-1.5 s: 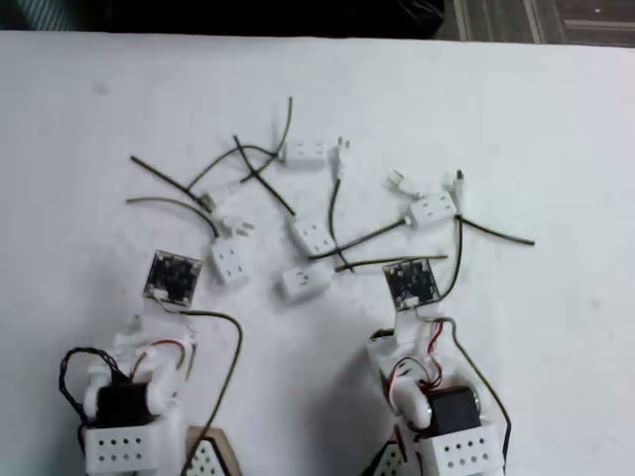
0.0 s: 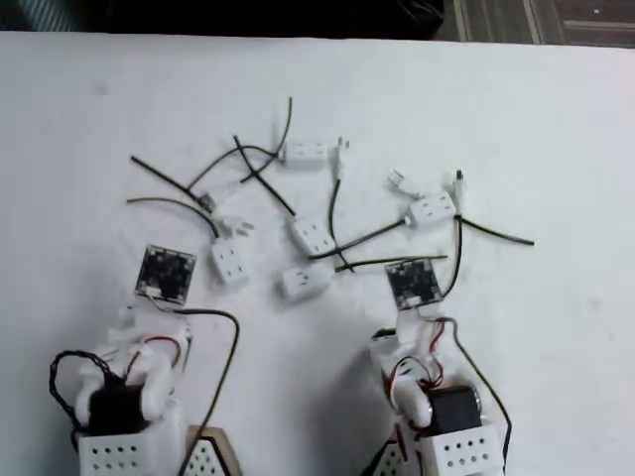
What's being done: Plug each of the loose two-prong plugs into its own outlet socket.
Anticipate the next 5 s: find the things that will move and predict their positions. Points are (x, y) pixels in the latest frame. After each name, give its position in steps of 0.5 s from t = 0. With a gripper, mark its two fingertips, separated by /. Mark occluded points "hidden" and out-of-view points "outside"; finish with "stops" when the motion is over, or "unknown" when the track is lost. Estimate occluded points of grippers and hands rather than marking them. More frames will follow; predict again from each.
white outlet socket with black cord: (229, 262) (229, 262) (229, 262) (229, 262) (229, 262) hidden hidden (264, 274) (267, 274) (271, 279) (261, 281)
left gripper: (149, 289)/(162, 292) (137, 259)/(152, 264) (144, 239)/(156, 242) (171, 230)/(171, 217) (210, 256)/(205, 234) (246, 281)/(238, 249) (265, 302)/(253, 251) (252, 290)/(251, 241) (251, 287)/(254, 241) (253, 294)/(256, 251) (258, 298)/(247, 260)
right gripper: (384, 331)/(397, 327) (401, 317)/(413, 313) (401, 321)/(412, 317) stops

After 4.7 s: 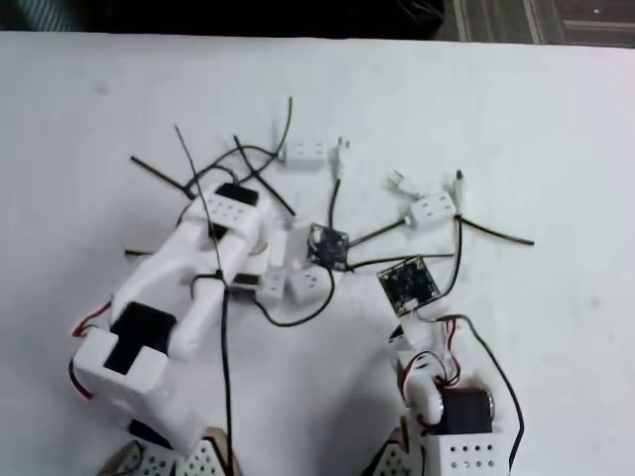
white outlet socket with black cord: (272, 281) (254, 281) (244, 284) stops
left gripper: (253, 297)/(257, 255) (261, 298)/(241, 264) (250, 297)/(224, 268) (225, 283)/(197, 253) (192, 270)/(166, 242) (158, 278)/(146, 262) (164, 293)/(165, 282) (169, 294)/(174, 288) stops
right gripper: (400, 326)/(412, 322) (400, 326)/(412, 322) (400, 326)/(412, 322) (400, 326)/(412, 322) (402, 323)/(415, 319) (415, 302)/(429, 298) (427, 260)/(444, 256) (441, 219)/(465, 215) (439, 215)/(474, 211) (444, 215)/(478, 212) (447, 215)/(468, 212)

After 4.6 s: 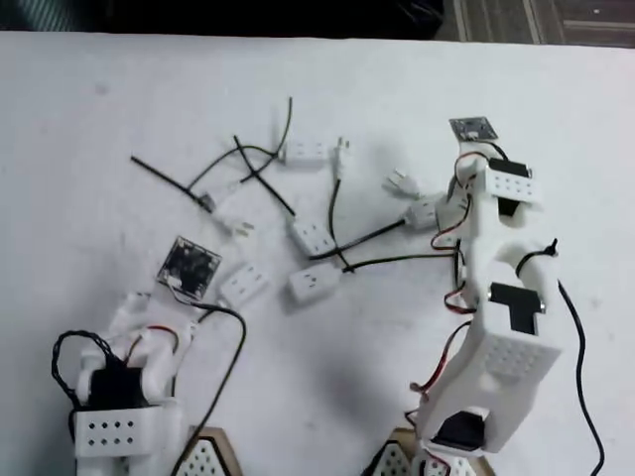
white two-prong plug with black cord: (458, 194) (457, 198) (478, 225) (516, 251) (490, 268) (471, 283) (478, 290) (478, 290) (476, 288) (468, 292) (462, 298)
right gripper: (446, 215)/(478, 212) (447, 214)/(466, 212) (474, 231)/(489, 233) (516, 252)/(529, 256) (485, 271)/(499, 273) (459, 270)/(482, 265) (472, 283)/(499, 279) (471, 299)/(494, 298) (467, 293)/(483, 290) (468, 295)/(477, 287) (467, 305)/(470, 291)

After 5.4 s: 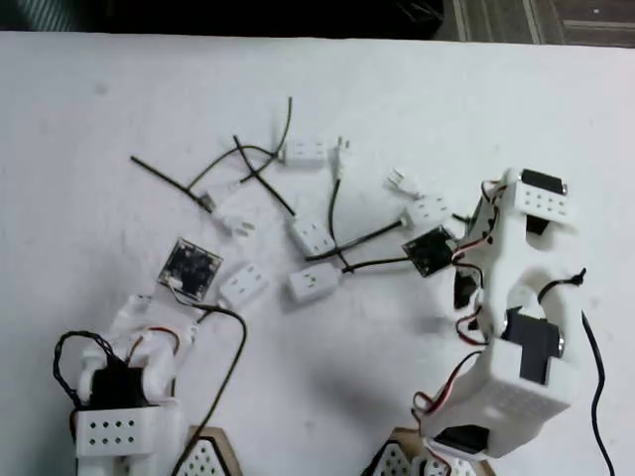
white two-prong plug with black cord: (464, 303) (455, 311) (446, 319) (438, 325) (436, 324) (433, 323) (423, 311) (429, 313) (437, 320) stops
right gripper: (461, 309)/(463, 295) (449, 318)/(460, 307) (437, 326)/(456, 319) (426, 330)/(453, 329) (421, 321)/(448, 327) (415, 311)/(443, 326) (403, 297)/(434, 317) (407, 294)/(438, 319) (421, 290)/(448, 321) (429, 297)/(452, 325) (431, 311)/(450, 330)

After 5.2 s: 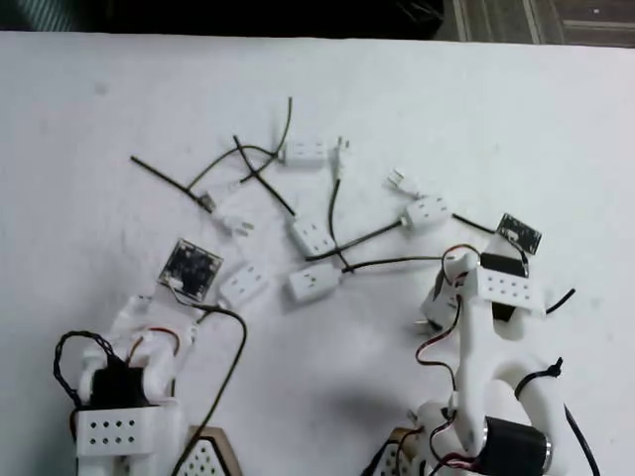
white two-prong plug with black cord: (437, 325) (432, 318) (427, 323) (425, 307) (416, 281) (402, 286) (399, 284) (395, 285) (398, 294) (390, 298) (383, 300)
right gripper: (432, 317)/(449, 332) (427, 306)/(440, 320) (426, 305)/(440, 318) (423, 296)/(438, 301) (409, 288)/(424, 280) (395, 296)/(410, 287) (393, 298)/(408, 289) (391, 304)/(406, 295) (395, 310)/(410, 301) (389, 315)/(403, 306) (382, 318)/(397, 309)

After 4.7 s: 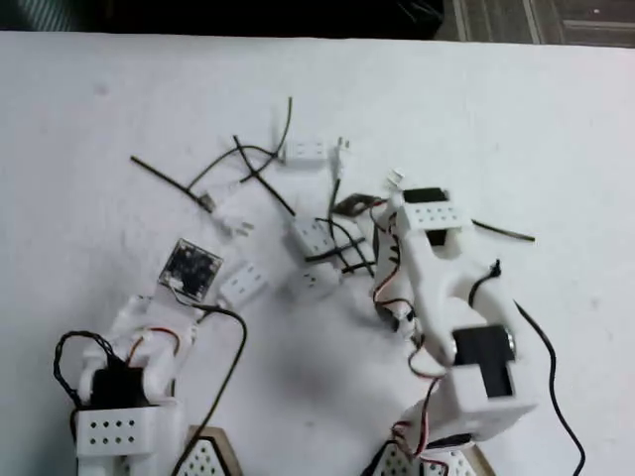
white two-prong plug with black cord: (384, 298) (383, 301) (390, 301) (391, 293) (384, 278) (319, 270) (270, 264) (259, 266) (249, 265) (244, 260) (245, 261)
left gripper: (171, 296)/(177, 291) (171, 296)/(177, 291) (171, 296)/(177, 291) (171, 296)/(177, 291) (171, 296)/(177, 291) (149, 293)/(156, 288) (106, 291)/(114, 285) stops
right gripper: (383, 316)/(398, 307) (382, 318)/(397, 309) (389, 317)/(403, 308) (386, 304)/(402, 296) (375, 285)/(392, 276) (307, 265)/(325, 257) (255, 258)/(276, 248) (244, 260)/(265, 250) (236, 260)/(256, 249) (230, 253)/(250, 243) (231, 254)/(251, 244)

